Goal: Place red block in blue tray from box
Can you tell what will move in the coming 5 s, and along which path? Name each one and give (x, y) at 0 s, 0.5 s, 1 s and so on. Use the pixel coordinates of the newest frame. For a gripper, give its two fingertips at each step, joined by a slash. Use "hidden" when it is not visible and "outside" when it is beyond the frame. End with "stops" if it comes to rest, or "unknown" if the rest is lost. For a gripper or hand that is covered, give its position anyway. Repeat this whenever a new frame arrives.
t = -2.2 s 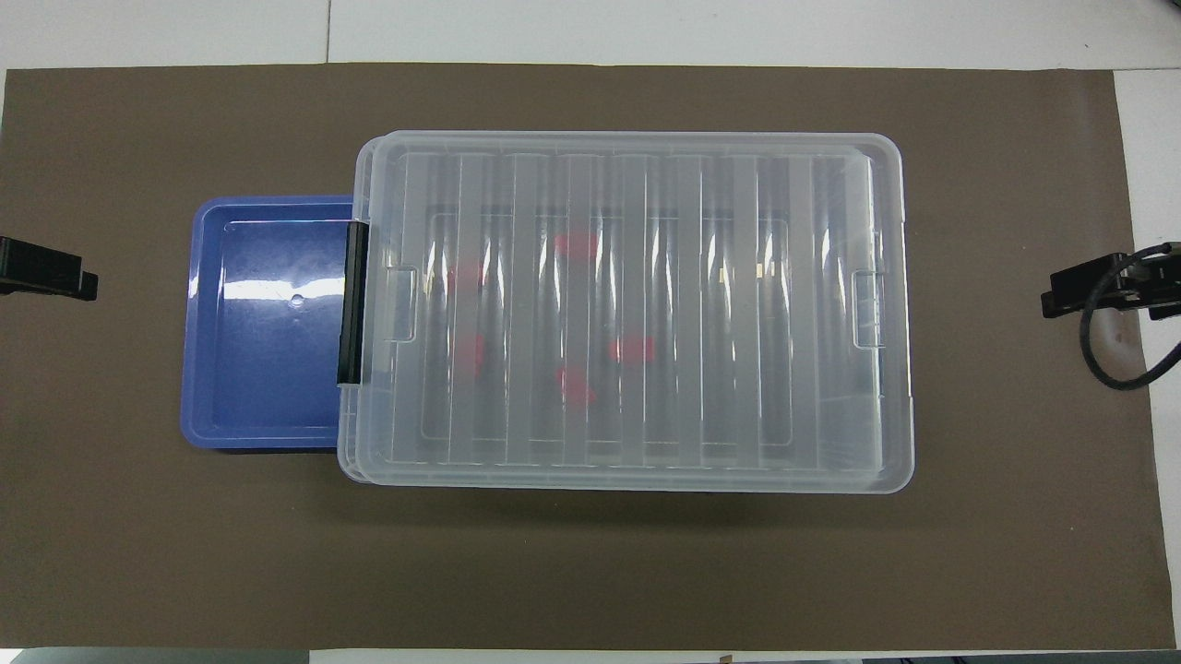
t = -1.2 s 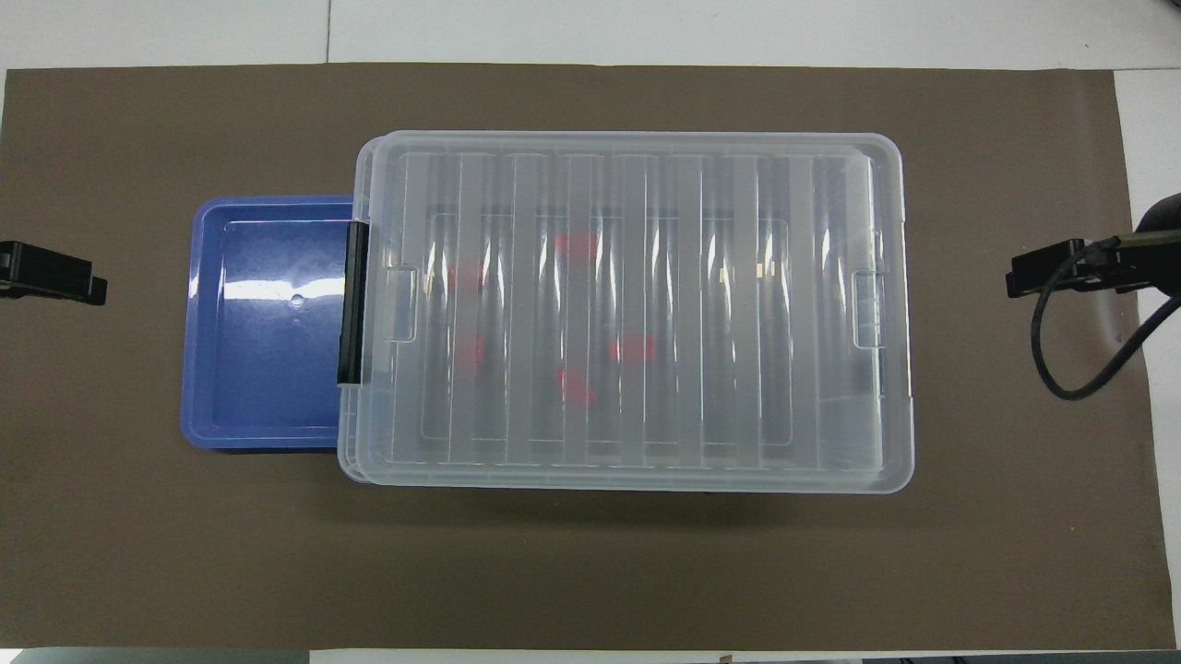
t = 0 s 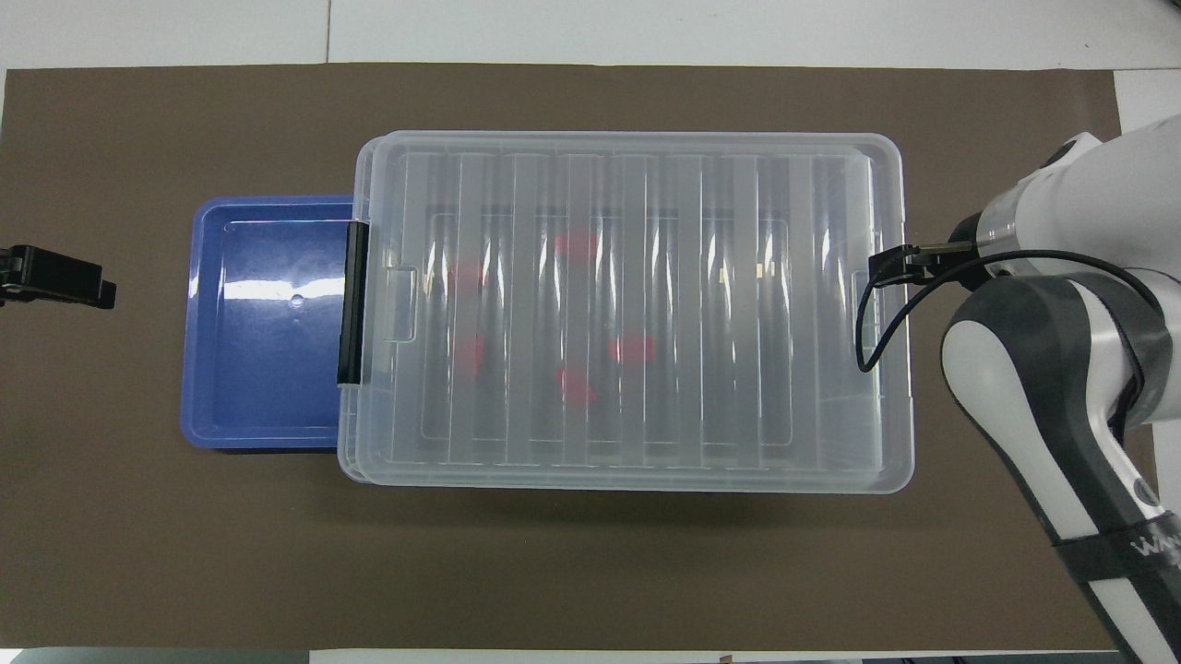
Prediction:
clear plastic box lid: (631, 312) (631, 312) (631, 312) (643, 312) (673, 312) (697, 312) (718, 313) (735, 314) (748, 314) (763, 316) (780, 317)
robot's left gripper: (93, 290)/outside (94, 293)/outside (95, 294)/outside (95, 295)/outside (101, 295)/outside (106, 300)/(1, 298) (108, 301)/(4, 299) (108, 301)/(4, 298) (115, 293)/(10, 290) (166, 288)/(62, 281) (308, 296)/(210, 291)
robot's right gripper: (966, 274)/(887, 276) (954, 290)/(877, 292) (961, 294)/(883, 298) (975, 294)/(897, 299) (1006, 292)/(928, 298) (1033, 293)/(955, 298) (1052, 293)/(973, 300) (1070, 293)/(991, 302) (1091, 295)/(1013, 305) (1112, 298)/(1034, 309) (1117, 298)/(1039, 310)

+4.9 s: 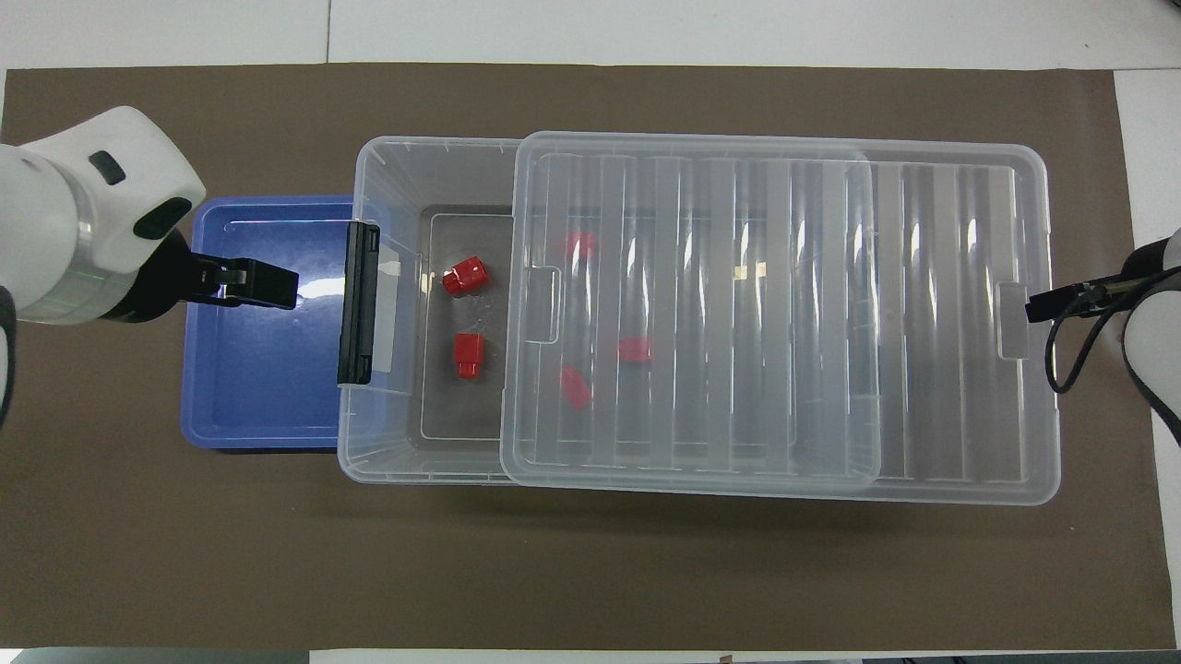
robot's left gripper: (275, 290)/(174, 284) (383, 303)/(291, 299) (452, 324)/(371, 321) (471, 322)/(398, 319) (478, 322)/(407, 319) (481, 324)/(410, 320) (492, 347)/(423, 344) (492, 346)/(424, 343) (494, 346)/(427, 342) (500, 359)/(437, 355) (485, 358)/(461, 358)
robot's right gripper: (1114, 298)/(1036, 309) (1119, 297)/(1041, 309) (1131, 287)/(1049, 299) (1161, 283)/(1065, 287) (1171, 295)/(1066, 293) outside/(1075, 304) outside/(1082, 306) outside/(1082, 306) (1174, 307)/(1070, 300) (1142, 308)/(1050, 303) (1129, 315)/(1040, 311)

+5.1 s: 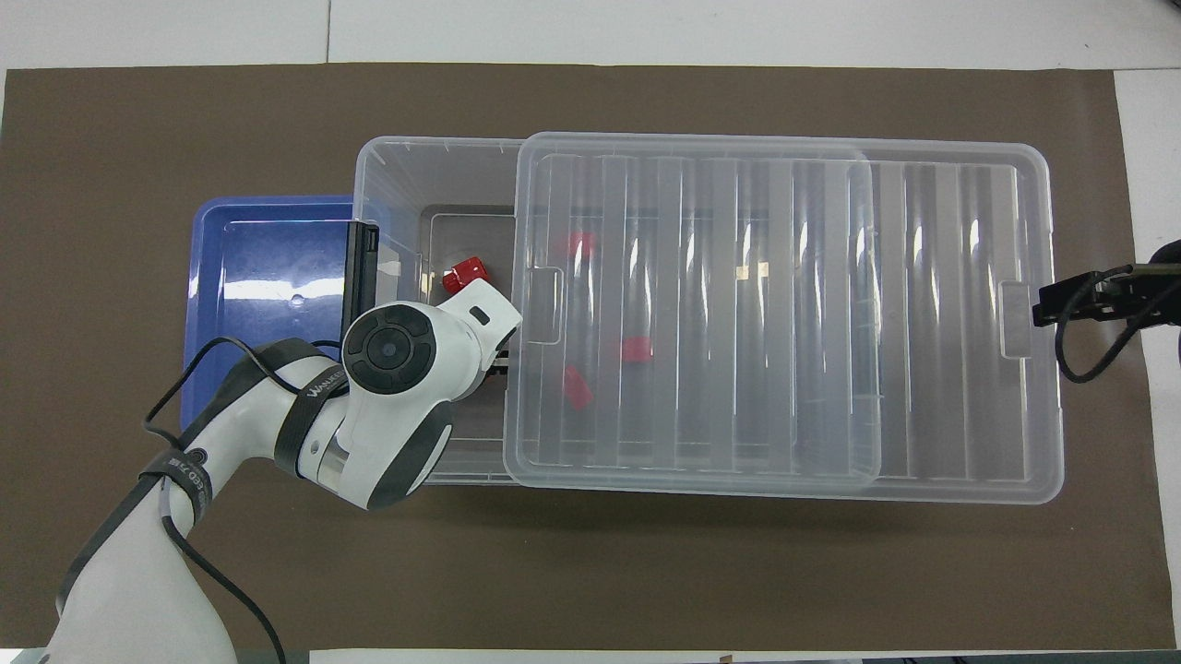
red block: hidden hidden (461, 339) (437, 322) (273, 295) (200, 304) (228, 317) (267, 319) stops
robot's left gripper: (486, 358)/(462, 359) (477, 350)/(452, 352) (463, 332)/(436, 335) (411, 313)/(381, 318) (280, 291)/(248, 293) (194, 313)/(165, 312) (251, 328)/(226, 326) (277, 320)/(247, 318) (267, 297)/(194, 290) (185, 269)/(95, 262) (120, 263)/(15, 255)
robot's right gripper: (1130, 317)/(1042, 313) (1122, 325)/(1038, 322) (1120, 326)/(1037, 323) (1124, 322)/(1040, 319) (1167, 317)/(1076, 314) outside/(1100, 295) outside/(1098, 292) (1169, 306)/(1133, 305) (1129, 311)/(1128, 311) (1100, 313)/(1099, 313) (1071, 309)/(1071, 309)

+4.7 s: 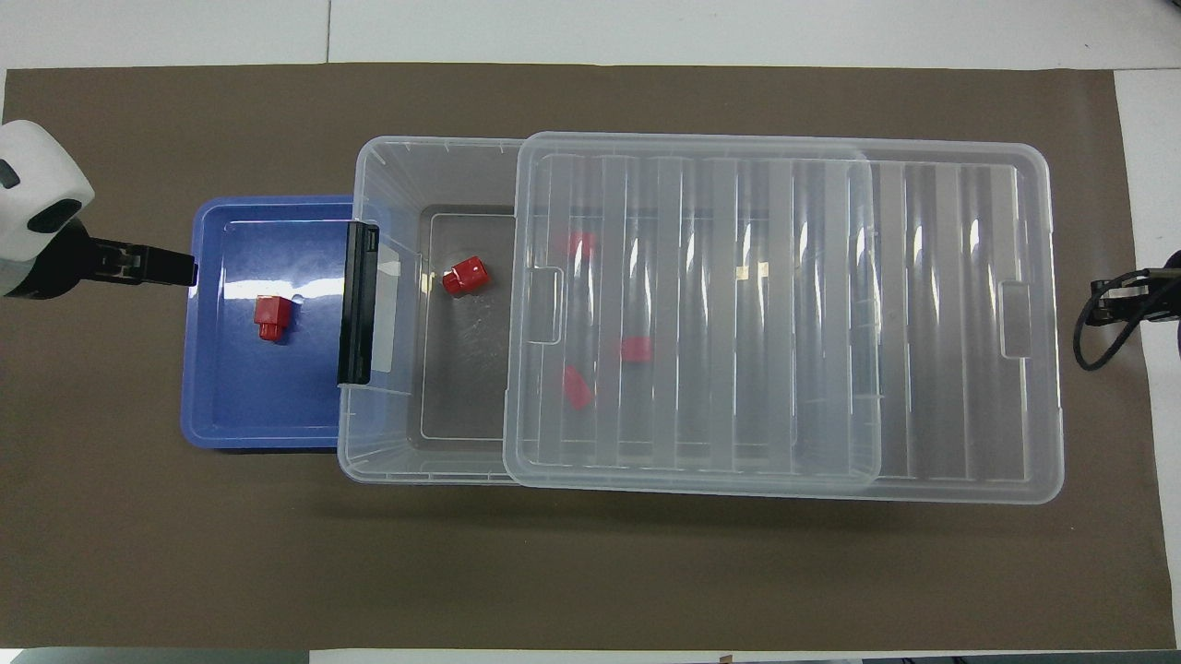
clear plastic box lid: (782, 317) (782, 317) (769, 316) (754, 315) (734, 314) (712, 313) (687, 312) (661, 312) (648, 313) (640, 313) (630, 312)
robot's left gripper: (162, 263)/(67, 255) (121, 266)/(16, 258) stops
robot's right gripper: (1089, 313)/(1088, 312) (1066, 310)/(1065, 310) (1049, 306)/(1049, 306) (1033, 305)/(1032, 305) (1011, 303)/(1010, 303) (987, 299)/(986, 299) (955, 299)/(954, 299) (930, 300)/(929, 300) (926, 300)/(925, 300) (914, 301)/(913, 300) (909, 299)/(908, 299)

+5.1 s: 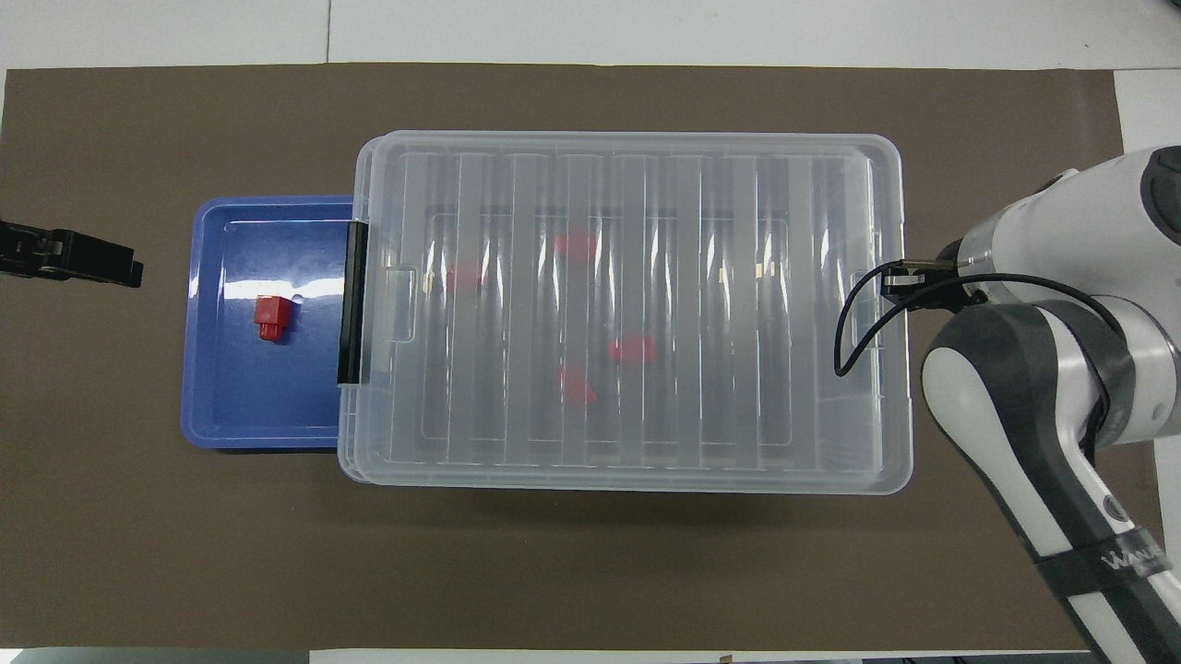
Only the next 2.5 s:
robot's right gripper: (909, 299)/(908, 299) (909, 299)/(908, 299) (925, 304)/(924, 304) (1021, 306)/(1009, 305) (1128, 312)/(1035, 303) (1148, 305)/(1043, 294)

